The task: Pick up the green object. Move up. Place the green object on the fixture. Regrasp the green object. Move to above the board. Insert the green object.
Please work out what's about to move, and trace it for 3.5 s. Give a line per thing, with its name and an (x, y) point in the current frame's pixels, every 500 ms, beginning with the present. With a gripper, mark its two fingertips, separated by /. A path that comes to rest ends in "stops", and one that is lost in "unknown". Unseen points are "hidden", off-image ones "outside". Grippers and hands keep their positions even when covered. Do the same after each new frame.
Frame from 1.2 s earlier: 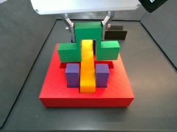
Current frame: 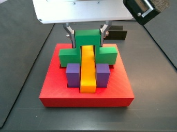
gripper: (95, 44)/(81, 45) (94, 46)/(81, 46) (94, 46)/(81, 47) (95, 49)/(82, 49) stops

